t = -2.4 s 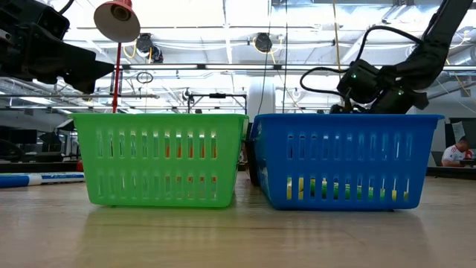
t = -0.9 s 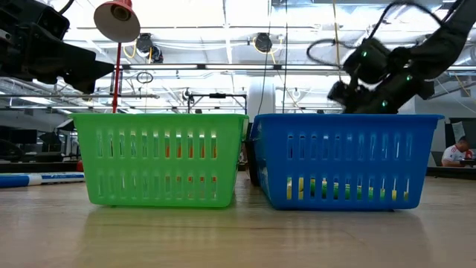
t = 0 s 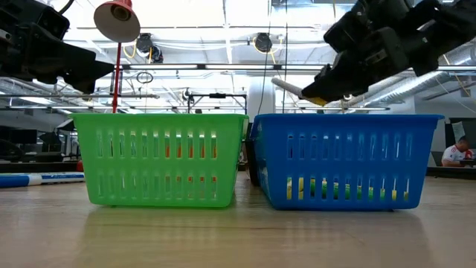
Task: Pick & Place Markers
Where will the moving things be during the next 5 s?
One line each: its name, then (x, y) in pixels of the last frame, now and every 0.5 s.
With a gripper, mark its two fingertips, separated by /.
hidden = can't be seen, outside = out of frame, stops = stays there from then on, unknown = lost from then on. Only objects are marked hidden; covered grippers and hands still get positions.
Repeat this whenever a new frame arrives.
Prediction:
robot's right gripper: (303, 92)/(301, 93) (290, 125)/(288, 126) (290, 129)/(288, 129) (289, 130)/(286, 130) (297, 124)/(299, 123) (310, 157)/(311, 155) (309, 172)/(310, 169) stops

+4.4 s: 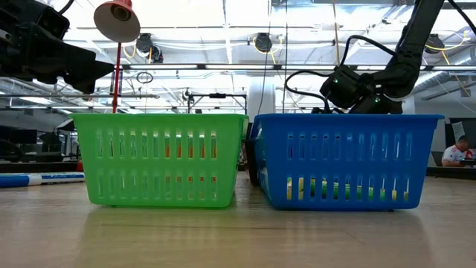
robot's right gripper: (310, 174)/(310, 173) (310, 174)/(310, 173) (310, 173)/(309, 173) (307, 153)/(307, 153) (300, 121)/(299, 122) (290, 118)/(289, 118) (286, 128)/(285, 128) (287, 129)/(285, 129) (287, 129)/(284, 129) (286, 130)/(284, 130) (298, 131)/(300, 130)

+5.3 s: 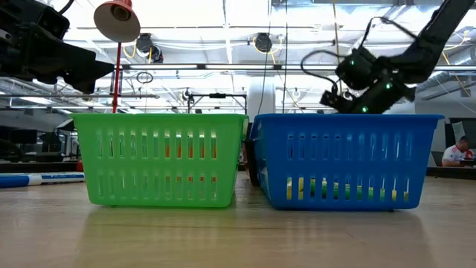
white marker with teal cap: hidden hidden hidden hidden hidden hidden hidden (301, 104) (291, 117) hidden hidden
robot's right gripper: (314, 148)/(316, 147) (311, 167)/(315, 165) (312, 173)/(315, 171) (315, 177)/(317, 175) (317, 177)/(318, 177) (316, 176)/(316, 176) (309, 141)/(309, 141) (299, 106)/(298, 106) (289, 109)/(288, 109) (281, 128)/(280, 128) (282, 129)/(281, 129)

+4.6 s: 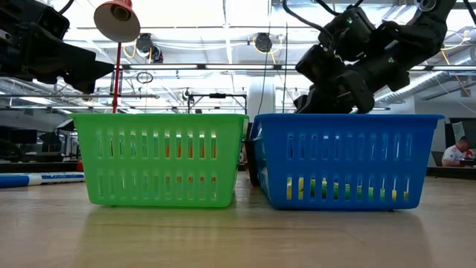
robot's right gripper: (282, 129)/(281, 130) (282, 129)/(281, 129) (281, 128)/(280, 128) (281, 127)/(279, 127) (281, 127)/(279, 127) (281, 127)/(279, 127) (281, 125)/(277, 127) (284, 117)/(279, 118) (311, 107)/(310, 106) (334, 95)/(335, 96) (357, 99)/(354, 102)

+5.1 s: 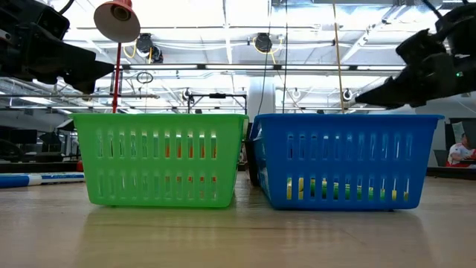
robot's left gripper: (113, 67)/(95, 57) (113, 67)/(95, 57) (113, 67)/(95, 57) (113, 67)/(95, 57) (112, 28)/(95, 14) (117, 43)/(102, 25) (112, 126)/(112, 114) (47, 179)/(54, 177) (46, 178)/(52, 176) (58, 171)/(66, 169) (22, 176)/(29, 177)
robot's right gripper: (361, 98)/(357, 100) (368, 87)/(366, 88) (365, 81)/(365, 82) (364, 66)/(364, 67) stops

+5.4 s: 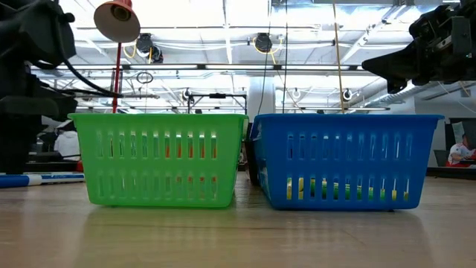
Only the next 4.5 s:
white marker with light green cap: hidden hidden (43, 174) (118, 107) (170, 67) (186, 101) (192, 149) hidden hidden hidden
robot's left gripper: outside/(7, 179) (7, 178)/(12, 179) (47, 175)/(49, 176) (128, 116)/(129, 115) (175, 66)/(173, 64) (187, 75)/(181, 71) (189, 74)/(181, 68) (149, 98)/(143, 89) (99, 153)/(100, 150) (90, 165)/(92, 164)

